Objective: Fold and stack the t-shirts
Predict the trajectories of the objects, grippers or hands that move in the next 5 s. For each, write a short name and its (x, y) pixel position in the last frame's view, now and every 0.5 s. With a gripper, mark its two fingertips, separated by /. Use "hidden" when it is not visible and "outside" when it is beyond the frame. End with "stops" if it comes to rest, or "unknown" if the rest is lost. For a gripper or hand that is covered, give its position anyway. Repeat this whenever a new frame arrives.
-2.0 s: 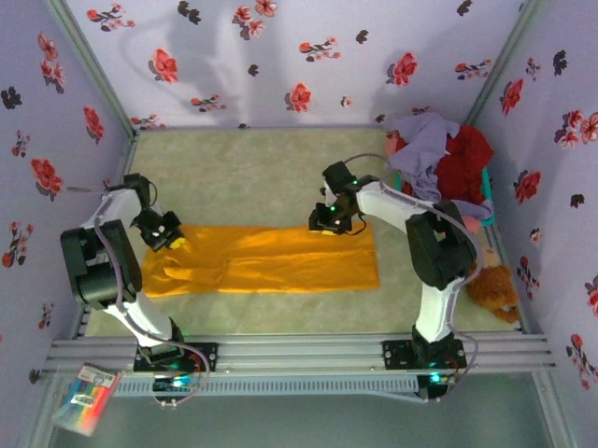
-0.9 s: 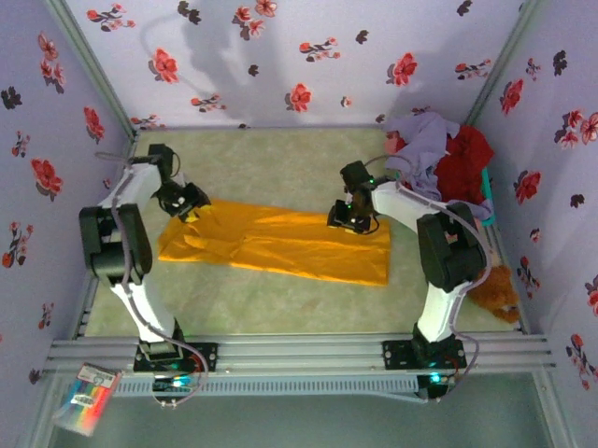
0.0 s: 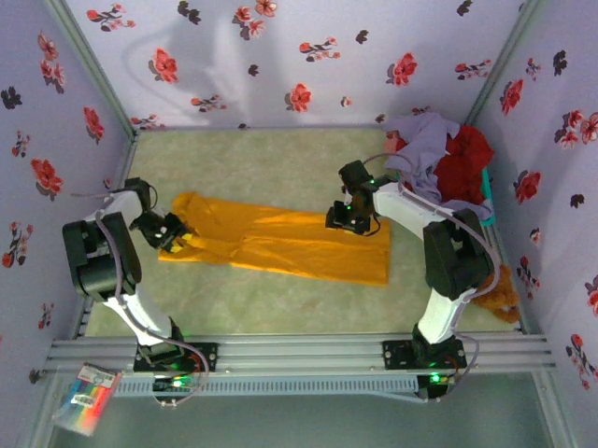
robot's left gripper: (182, 246)/(189, 239) (185, 244)/(191, 237) (189, 240)/(189, 239) (190, 257)/(190, 256) (181, 262)/(191, 253) (181, 248)/(188, 241) (178, 218)/(187, 211) (190, 208)/(197, 204) (189, 193)/(190, 193) (182, 206)/(194, 200) (183, 213)/(188, 210)
robot's right gripper: (331, 227)/(346, 230) (331, 226)/(346, 230) (331, 226)/(346, 230) (332, 229)/(346, 232) (332, 229)/(347, 232) (327, 232)/(342, 235) (327, 234)/(342, 237) (327, 242)/(342, 245) stops

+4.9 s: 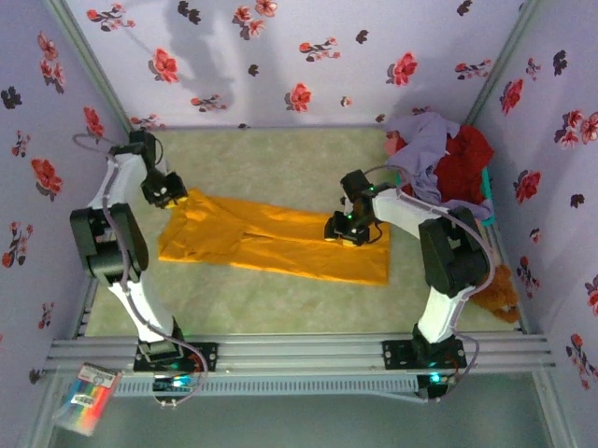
robot's left gripper: (177, 204)/(184, 200) (200, 232)/(202, 231) (202, 223)/(204, 222) (212, 200)/(217, 197) (214, 195)/(214, 195) (222, 200)/(222, 199) (235, 179)/(236, 178) (243, 163)/(243, 162) (240, 184)/(240, 183) (250, 175)/(250, 175) (276, 174)/(276, 173)
robot's right gripper: (329, 238)/(344, 243) (332, 240)/(347, 244) (334, 247)/(349, 251) (331, 271)/(347, 275) (333, 261)/(341, 263) (332, 265)/(333, 265) (311, 275)/(312, 275) (293, 272)/(294, 272) (299, 276)/(300, 276) (291, 280)/(291, 280) (277, 271)/(277, 271)

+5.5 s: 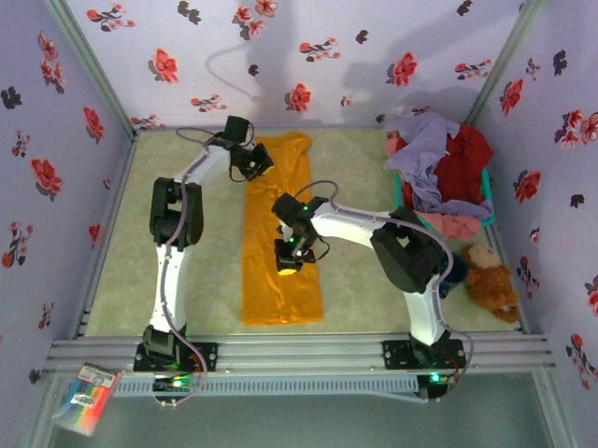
orange t-shirt: (279, 231) (276, 231) (276, 231) (276, 231) (276, 231) (276, 231) (276, 231) (276, 222) (276, 211) (277, 200) (277, 196)
robot's left gripper: (272, 168)/(272, 168) (275, 177)/(276, 176) (263, 177)/(267, 174) (241, 276)/(252, 271) (234, 314)/(245, 307) (231, 317)/(241, 311) (233, 318)/(242, 312) (243, 310)/(244, 309) (249, 277)/(250, 276) (244, 221)/(245, 220) (245, 207)/(245, 206)
robot's right gripper: (282, 273)/(283, 273) (279, 279)/(281, 279) (290, 271)/(296, 271) (319, 305)/(332, 308) (312, 310)/(323, 313) (307, 310)/(318, 313) (311, 315)/(320, 317) (312, 316)/(313, 316) (313, 291)/(314, 291) (308, 229)/(309, 229) (314, 215)/(314, 215)

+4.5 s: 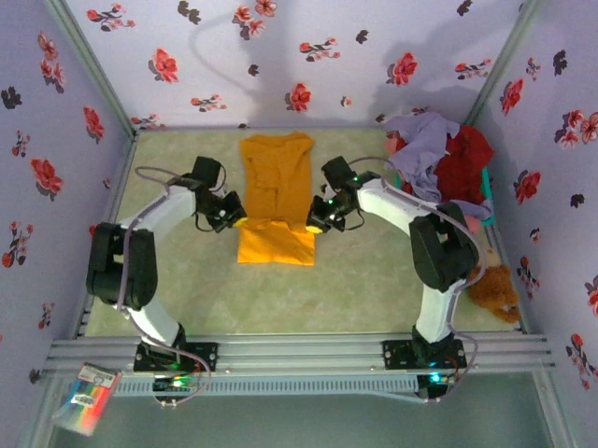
robot's left gripper: (244, 220)/(245, 220) (245, 206)/(245, 206) (246, 204)/(246, 203) (245, 193)/(246, 192) (238, 199)/(245, 190) (242, 196)/(249, 186) (247, 194)/(255, 182) (243, 184)/(250, 172) (270, 197)/(279, 184) (266, 193)/(277, 180) (262, 180)/(275, 170)
robot's right gripper: (308, 229)/(309, 229) (314, 214)/(314, 215) (310, 203)/(311, 203) (310, 194)/(312, 195) (309, 193)/(320, 200) (309, 192)/(321, 199) (309, 189)/(321, 196) (308, 186)/(320, 194) (309, 185)/(320, 193) (318, 186)/(330, 195) (320, 192)/(332, 201)

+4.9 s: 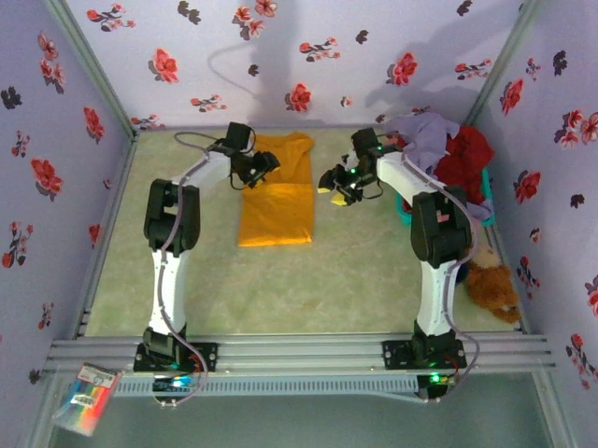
orange t-shirt: (277, 190) (280, 200) (284, 209) (288, 224) (292, 240) stops
robot's left gripper: (264, 179)/(277, 168) (258, 208)/(259, 207) (262, 229)/(263, 228) (265, 271)/(268, 270) (278, 210)/(287, 207) (309, 187)/(320, 184) (312, 187)/(324, 185) (319, 185)/(331, 186) (323, 188)/(325, 189) (316, 179)/(317, 179) (308, 188)/(308, 188)
robot's right gripper: (320, 191)/(332, 200) (302, 195)/(307, 198) (301, 224)/(303, 225) (312, 270)/(318, 273) (333, 184)/(340, 188) (345, 193)/(352, 197) (349, 198)/(356, 203) (354, 203)/(361, 207) stops

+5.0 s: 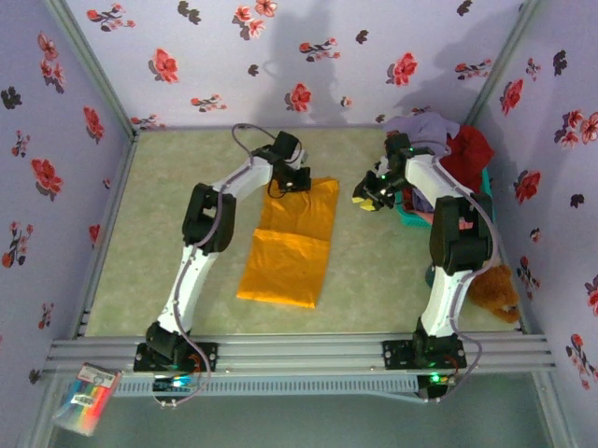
robot's left gripper: (308, 188)/(308, 188) (302, 187)/(312, 185) (280, 181)/(288, 181) (274, 192)/(284, 193) (277, 195)/(280, 195) (274, 192)/(274, 192) (272, 192)/(277, 193) (269, 194)/(277, 195) (269, 194)/(277, 194) (273, 196)/(274, 196) (269, 192)/(270, 192)
robot's right gripper: (355, 201)/(361, 206) (350, 197)/(357, 202) (341, 188)/(347, 192) stops

